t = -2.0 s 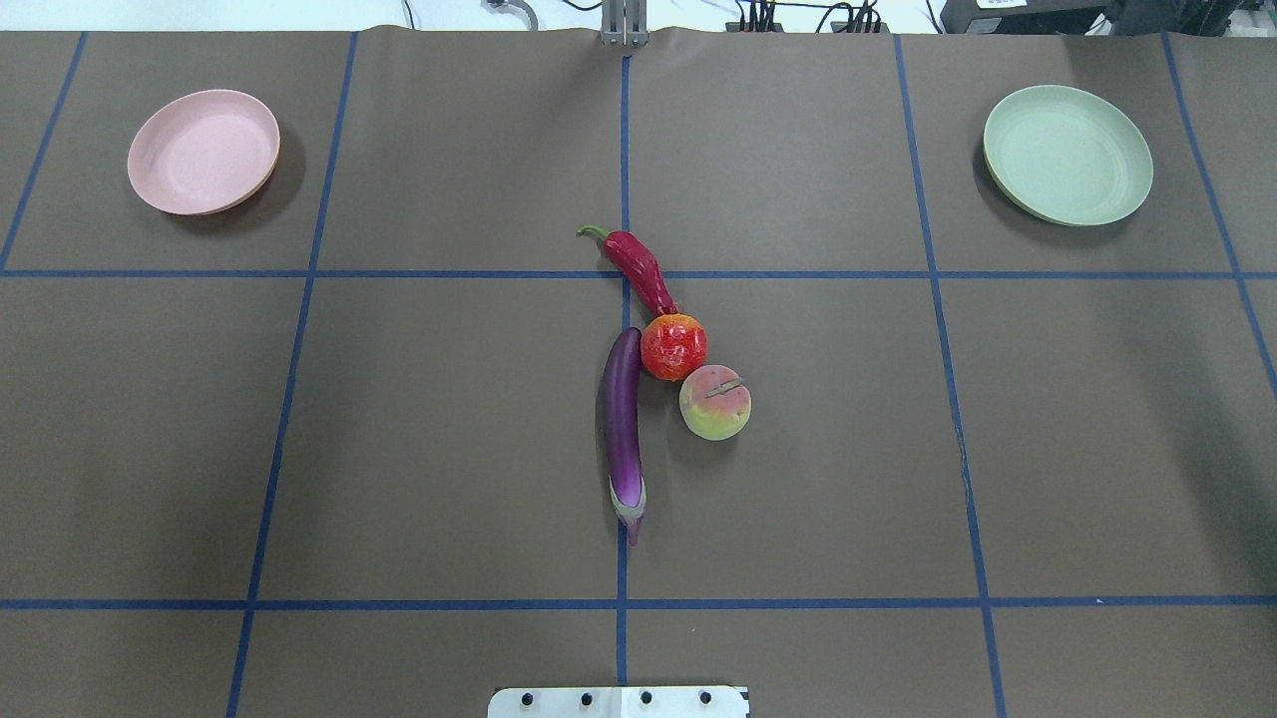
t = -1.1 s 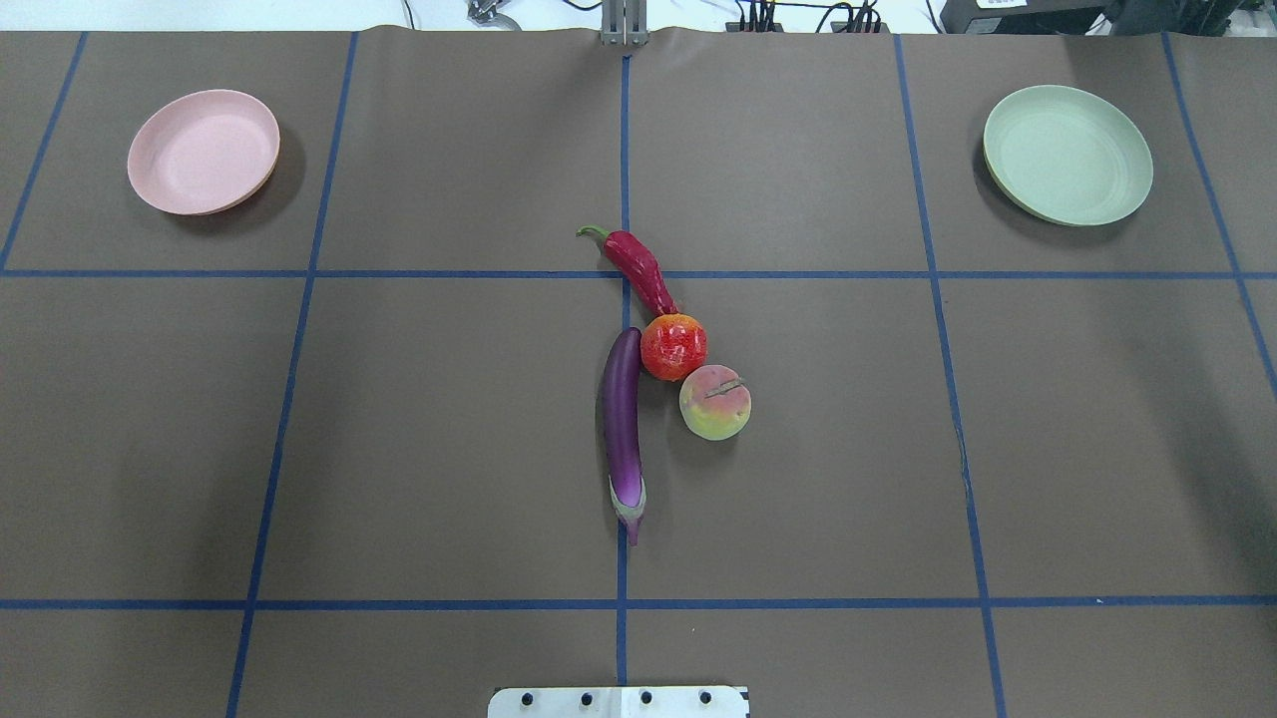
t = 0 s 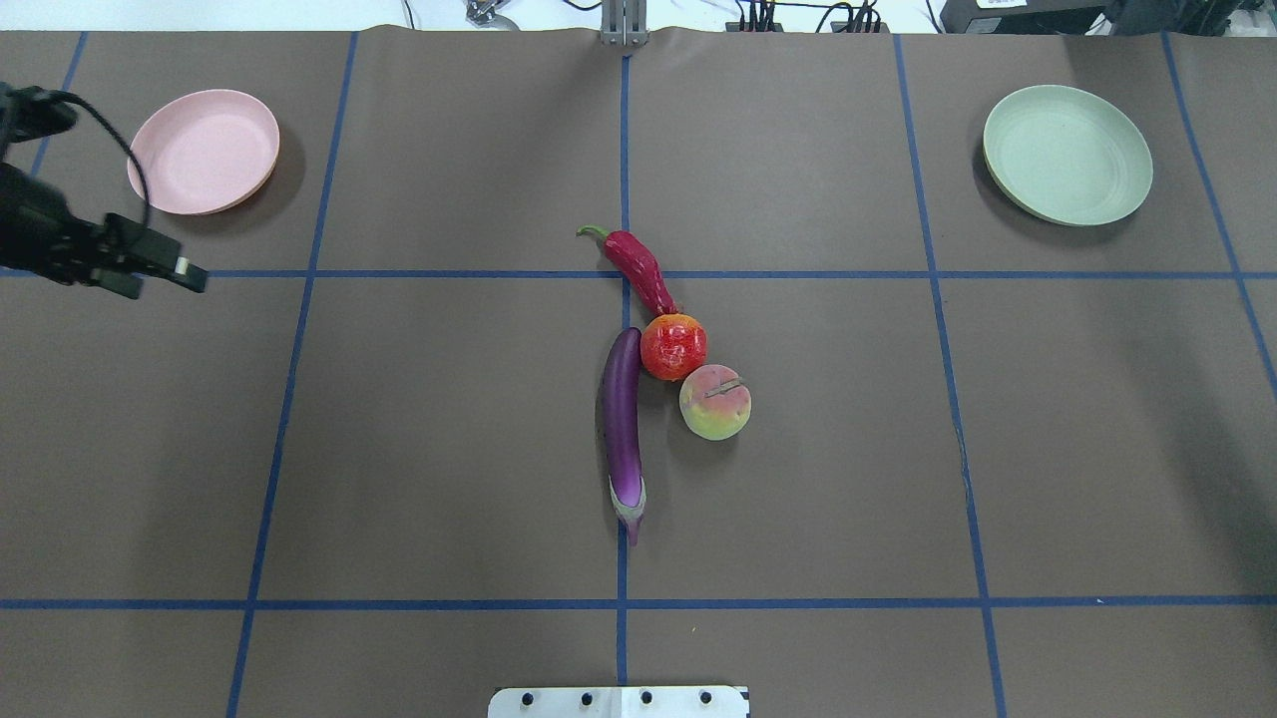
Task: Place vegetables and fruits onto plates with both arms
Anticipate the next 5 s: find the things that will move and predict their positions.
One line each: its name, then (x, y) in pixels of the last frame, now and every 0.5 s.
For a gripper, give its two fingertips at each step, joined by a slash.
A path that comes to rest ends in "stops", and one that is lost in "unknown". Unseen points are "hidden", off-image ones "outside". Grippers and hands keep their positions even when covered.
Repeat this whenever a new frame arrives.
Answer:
purple eggplant: (625, 429) (625, 429) (625, 429) (625, 429) (615, 419) (528, 377) (325, 290) (238, 181) (207, 138) (185, 139) (172, 140)
robot's left gripper: (132, 292)/(193, 287) (372, 347)/(439, 350) (538, 396)/(613, 407) (599, 419)/(672, 426) (613, 415)/(658, 418) (510, 374)/(541, 374) (295, 299)/(327, 293) (238, 166)/(266, 158) (161, 128)/(188, 119) (138, 112)/(189, 91) (205, 111)/(268, 74)
robot's right gripper: outside outside outside outside outside outside (1261, 274)/outside (1238, 279)/outside (1211, 289)/(1266, 284) (1139, 290)/(1199, 293) (1007, 281)/(1074, 295)

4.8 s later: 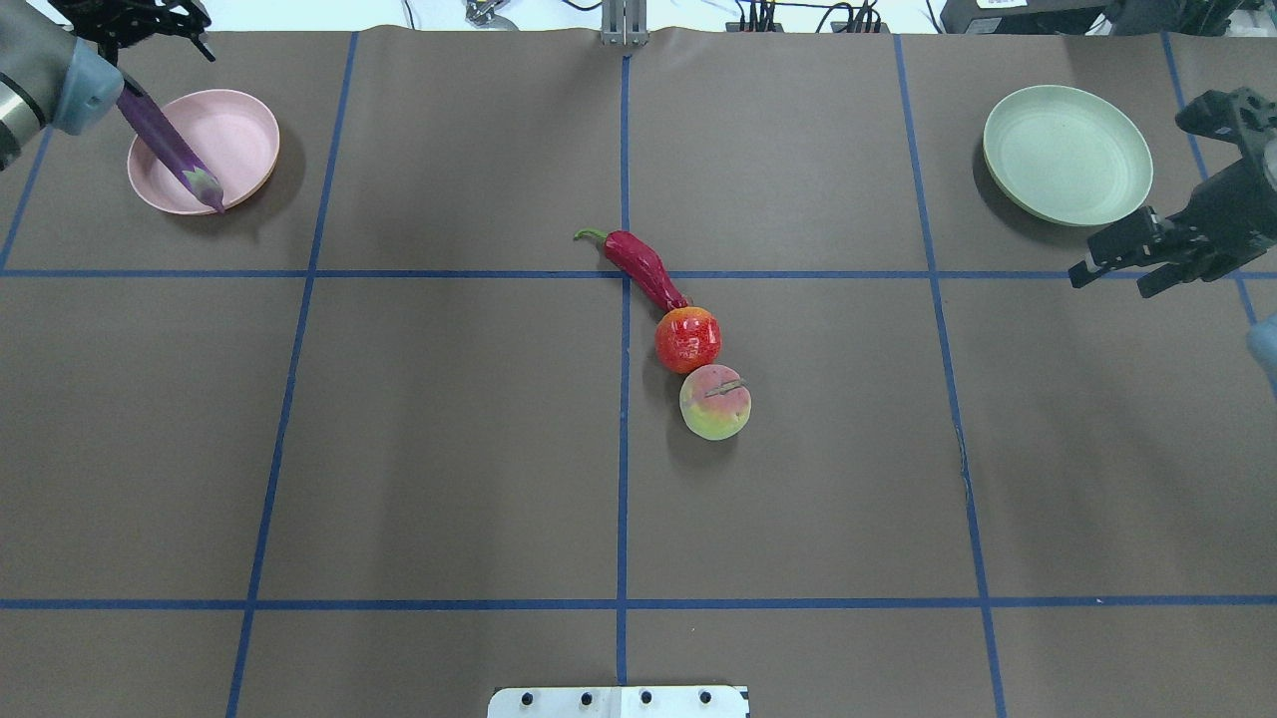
pink and yellow peach: (714, 403) (714, 403) (714, 403) (714, 403) (714, 403) (714, 403) (714, 403) (714, 404) (711, 396) (772, 315) (877, 222)
robot's left gripper: (152, 96)/(219, 64) (303, 143)/(361, 97) (451, 200)/(502, 148) (489, 216)/(539, 163) (492, 219)/(542, 167) (489, 222)/(540, 170) (489, 223)/(539, 171) (494, 225)/(544, 173) (520, 244)/(568, 191) (564, 261)/(610, 208) (597, 272)/(642, 222)
robot's right gripper: (1066, 284)/(1130, 293) (926, 277)/(997, 298) (786, 315)/(860, 340) (714, 363)/(789, 384) (698, 383)/(772, 401) (690, 389)/(761, 406) (685, 389)/(755, 407) (685, 394)/(753, 411) (684, 393)/(742, 410) (715, 314)/(774, 336) (889, 168)/(946, 186)

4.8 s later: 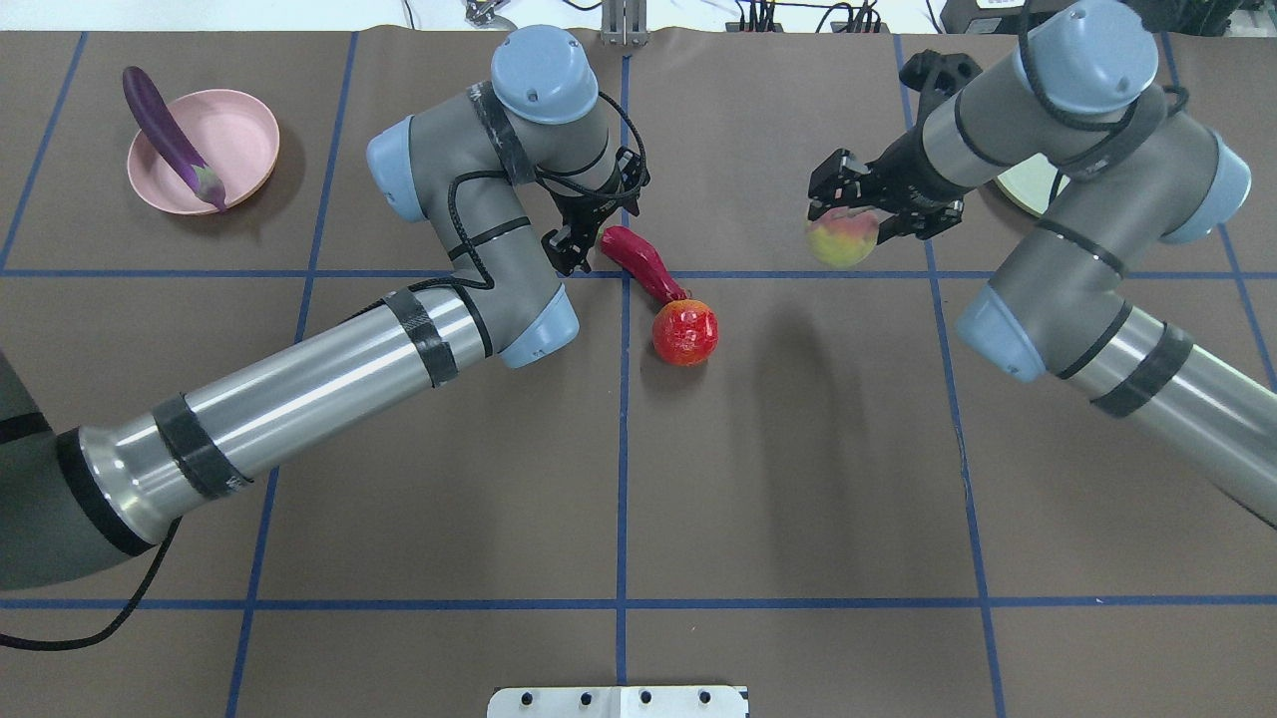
red chili pepper: (638, 261) (640, 231) (641, 202) (632, 171) (438, 123) (270, 91) (209, 113) (224, 125) stops
pink and yellow peach: (842, 233) (926, 206) (1010, 178) (1089, 151) (1084, 139) (1079, 130) hidden (1073, 177) (1073, 160) (1064, 154) (1062, 154)
robot's left gripper: (584, 266)/(629, 215) (609, 283)/(653, 234) (632, 275)/(655, 249) (609, 174)/(628, 150) (422, 101)/(440, 77) (241, 88)/(263, 72) (177, 100)/(208, 82) (179, 94)/(240, 57) (200, 92)/(260, 51) (222, 102)/(280, 58) (227, 105)/(284, 61)
robot's right gripper: (812, 219)/(869, 240) (983, 128)/(1041, 143) (1075, 119)/(1135, 131) (1069, 130)/(1136, 143) (983, 140)/(1052, 154) (846, 186)/(912, 211) (789, 212)/(855, 241) (715, 258)/(782, 293) (661, 281)/(727, 317) (655, 289)/(720, 323) (658, 298)/(722, 331)

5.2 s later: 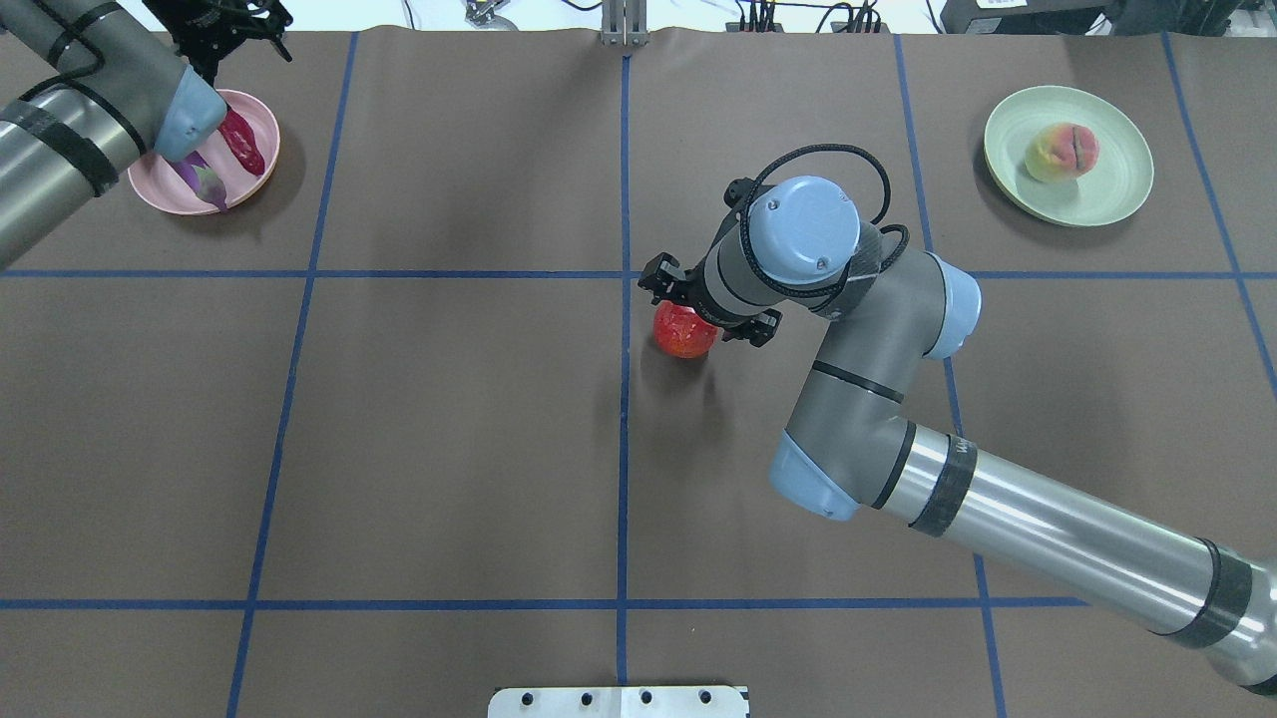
red pomegranate: (686, 325) (686, 328) (701, 315) (806, 215) (963, 114) (1094, 68) (1121, 97) (1109, 122) stops
robot's left gripper: (227, 105)/(284, 61) (229, 107)/(286, 63) (233, 106)/(291, 63) (236, 111)/(295, 64) (204, 144)/(266, 98) (198, 146)/(260, 100) (193, 155)/(256, 110) (195, 158)/(258, 114) (196, 157)/(259, 113) (144, 178)/(216, 150) outside/(77, 189)
robot's right gripper: (658, 301)/(722, 334) (659, 316)/(720, 346) (668, 311)/(720, 338) (774, 204)/(827, 227) (930, 106)/(986, 121) (1066, 60)/(1126, 74) (1085, 96)/(1144, 109) (1080, 125)/(1138, 136) (1067, 120)/(1136, 133) (1102, 112)/(1172, 127) (1207, 160)/(1275, 176)

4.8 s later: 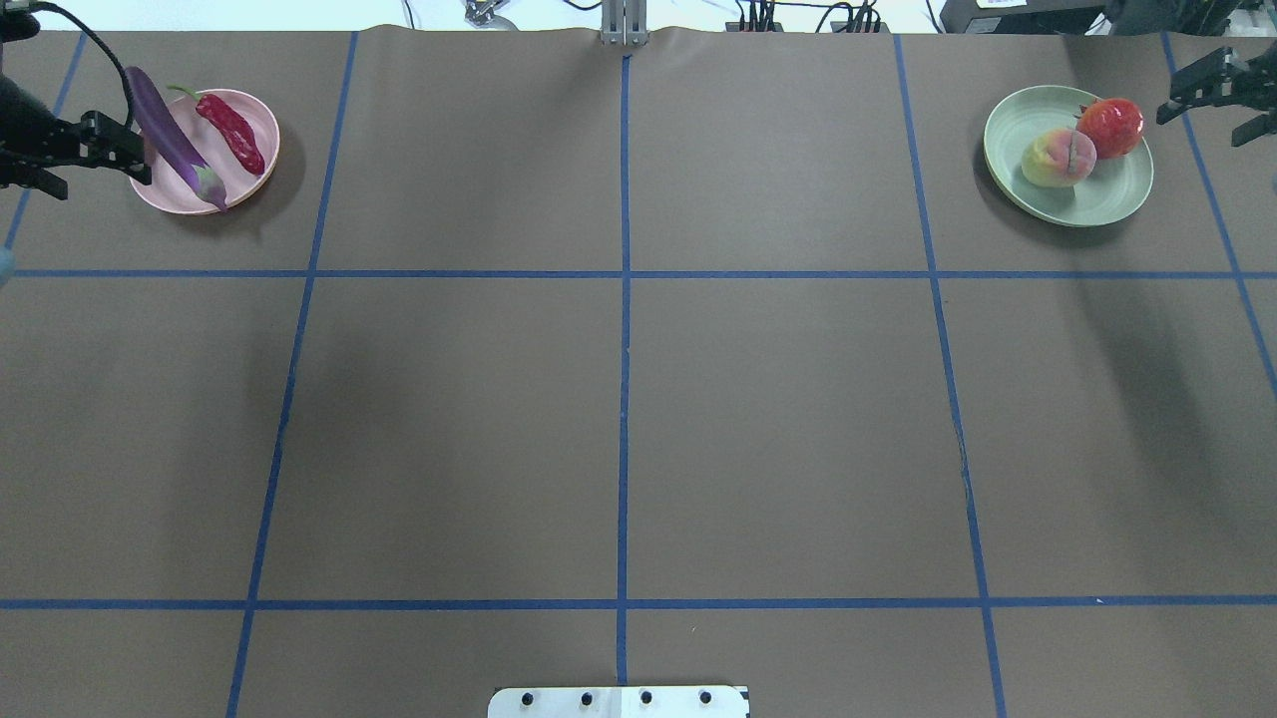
robot's left gripper: (65, 191)/(143, 179) outside outside outside outside outside outside outside outside outside outside
robot's right gripper: (1160, 129)/(1229, 147) (1259, 200)/outside outside outside outside outside outside outside outside outside outside

